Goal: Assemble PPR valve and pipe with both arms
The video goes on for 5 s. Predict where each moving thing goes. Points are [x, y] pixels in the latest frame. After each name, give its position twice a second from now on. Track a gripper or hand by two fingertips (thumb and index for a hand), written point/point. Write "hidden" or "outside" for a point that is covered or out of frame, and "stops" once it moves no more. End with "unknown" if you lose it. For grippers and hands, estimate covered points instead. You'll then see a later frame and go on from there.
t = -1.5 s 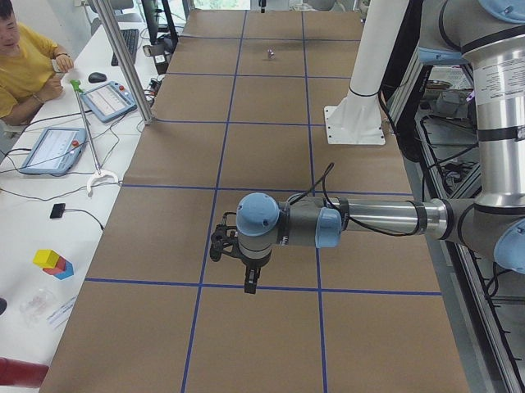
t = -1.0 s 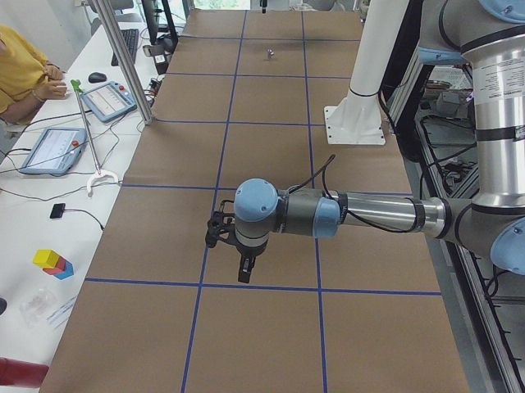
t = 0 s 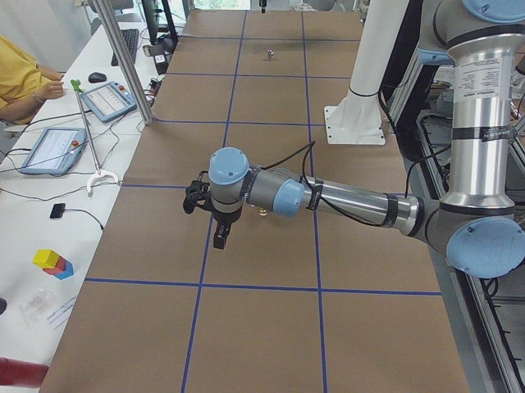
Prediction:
white and brass PPR valve: [262, 205] [262, 205] [262, 205] [262, 205] [262, 205] [262, 205] [262, 205] [262, 204] [262, 204] [260, 194] [257, 172]
hand on the left: [60, 82]/[64, 84] [60, 82]/[64, 84] [60, 82]/[64, 84] [60, 82]/[65, 85] [62, 81]/[67, 88] [63, 81]/[70, 90] [59, 84]/[66, 93] [60, 84]/[67, 93] [64, 84]/[71, 92] [67, 84]/[74, 91] [69, 86]/[76, 91]
robot's left gripper: [221, 244]/[230, 218] [230, 212]/[236, 189] [246, 202]/[251, 181] [258, 206]/[264, 187] [263, 212]/[268, 193] [262, 212]/[268, 193] [263, 212]/[267, 197] [263, 212]/[268, 197] [264, 212]/[267, 199] [263, 207]/[266, 198] [261, 181]/[263, 172]

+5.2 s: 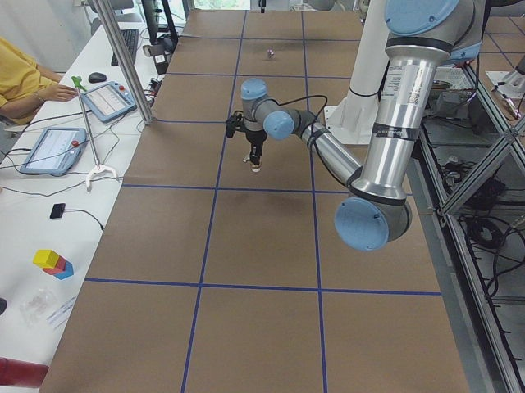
white and brass PPR valve: [255, 162] [249, 135] [247, 118] [248, 114] stops
robot's left gripper: [257, 165]/[259, 157] [250, 135]/[251, 127] [250, 120]/[249, 114] [248, 117]/[247, 110] [250, 116]/[249, 110] [252, 117]/[252, 110] [253, 118]/[252, 111] [252, 116]/[251, 103] [250, 112]/[252, 98] [231, 141]/[239, 126] [209, 190]/[226, 174]
robot's right gripper: [261, 13]/[258, 7] [260, 13]/[258, 6] [260, 13]/[258, 6] [259, 13]/[257, 6] [258, 12]/[256, 6] [258, 12]/[256, 6] [258, 12]/[256, 6] [258, 12]/[256, 6] [257, 12]/[256, 6] [257, 20]/[256, 13] [260, 31]/[259, 24]

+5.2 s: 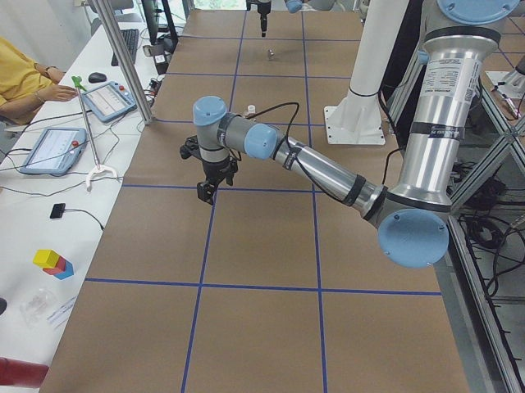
small metal pipe fitting: [270, 54] [270, 54] [270, 54] [270, 54] [270, 54] [270, 54] [270, 54] [270, 54] [270, 54] [264, 54] [259, 55]
hand on the left: [70, 87]/[77, 92] [69, 86]/[77, 92] [68, 86]/[77, 92] [49, 77]/[57, 79] [46, 78]/[54, 79] [52, 85]/[61, 88] [55, 89]/[64, 92] stops
hand on the right: [56, 80]/[62, 79] [61, 76]/[69, 74] [66, 72]/[76, 70] stops
robot's left gripper: [211, 204]/[229, 187] [213, 208]/[232, 190] [213, 208]/[232, 190] [214, 208]/[232, 190] [214, 208]/[232, 190] [214, 208]/[232, 190] [214, 208]/[232, 190] [214, 208]/[232, 190] [214, 208]/[232, 190] [213, 217]/[231, 197] [215, 255]/[230, 230]
robot's right gripper: [262, 37]/[261, 29] [266, 49]/[265, 40] [268, 54]/[267, 46] [268, 55]/[267, 48] [267, 55]/[267, 50] [267, 55]/[266, 51] [267, 55]/[266, 51] [267, 55]/[267, 51] [267, 54]/[266, 52] [263, 53]/[263, 51] [255, 53]/[254, 51]

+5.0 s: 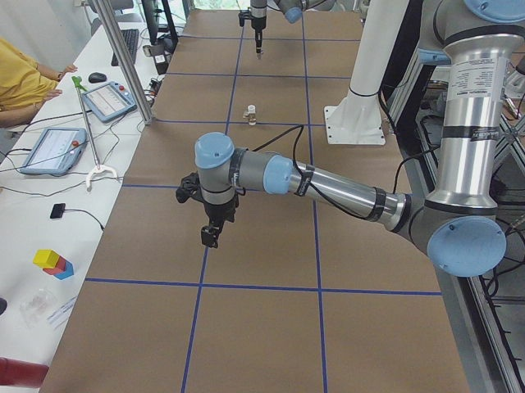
small metal pipe fitting: [259, 54] [253, 64] [251, 83] [251, 91] [251, 97] [251, 100] stops
robot's left gripper: [215, 252]/[230, 228] [222, 274]/[234, 246] [229, 279]/[239, 250] stops
robot's right gripper: [255, 53]/[255, 51] [250, 64]/[250, 61] [248, 82]/[250, 78] [249, 98]/[250, 94] [248, 99]/[249, 95] [246, 101]/[248, 97] [247, 102]/[249, 98] [248, 103]/[250, 99] [248, 103]/[250, 99] [248, 104]/[250, 100] [245, 106]/[250, 95]

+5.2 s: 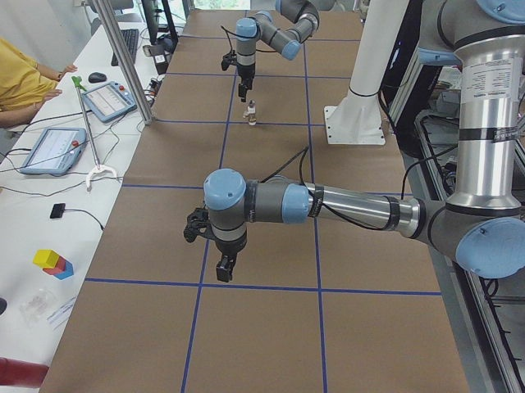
robot's left gripper: [229, 278]/[239, 250] [238, 287]/[244, 257] [243, 287]/[248, 256] [245, 289]/[250, 259] [244, 284]/[250, 254] [243, 279]/[250, 249] [245, 283]/[251, 253] [250, 287]/[256, 256] stops
robot's right gripper: [242, 102]/[248, 91] [224, 76]/[229, 65] [218, 40]/[220, 31] [241, 16]/[239, 8] [259, 10]/[257, 2] [262, 8]/[261, 1] stops

